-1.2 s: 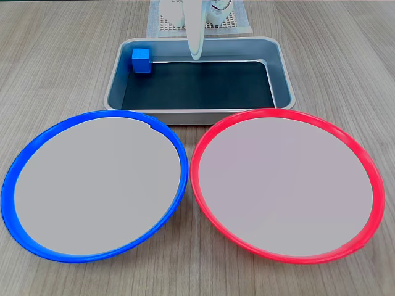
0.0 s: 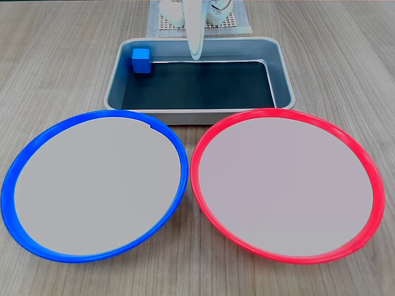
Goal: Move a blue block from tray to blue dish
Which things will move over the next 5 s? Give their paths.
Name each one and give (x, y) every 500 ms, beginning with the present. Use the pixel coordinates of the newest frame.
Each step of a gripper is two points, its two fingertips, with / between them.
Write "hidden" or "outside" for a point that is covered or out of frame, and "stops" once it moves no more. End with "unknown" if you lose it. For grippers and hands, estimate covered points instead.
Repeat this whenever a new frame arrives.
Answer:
blue block: (141, 60) (141, 60) (141, 60) (141, 60) (142, 62) (149, 72) (149, 72) (148, 68) (148, 65) (127, 106) (101, 157)
white robot gripper: (195, 54)/(196, 59) outside (152, 2)/(154, 7) (137, 45)/(139, 47) (140, 52)/(142, 52) (117, 76)/(119, 75) (127, 12)/(138, 49) (139, 39)/(140, 54) (151, 65)/(143, 59) (132, 114)/(128, 101) (105, 168)/(109, 153)

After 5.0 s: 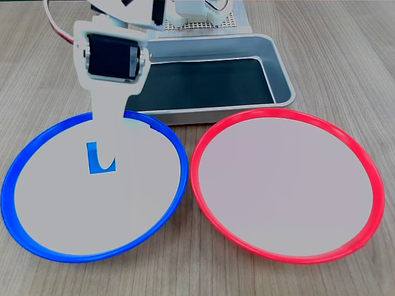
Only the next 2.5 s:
blue block: (101, 157) (115, 205) stops
white robot gripper: (105, 168)/(109, 153) (60, 139)/(83, 120) (117, 97)/(130, 90) (173, 55)/(176, 59) (189, 53)/(190, 58) (190, 54)/(191, 59)

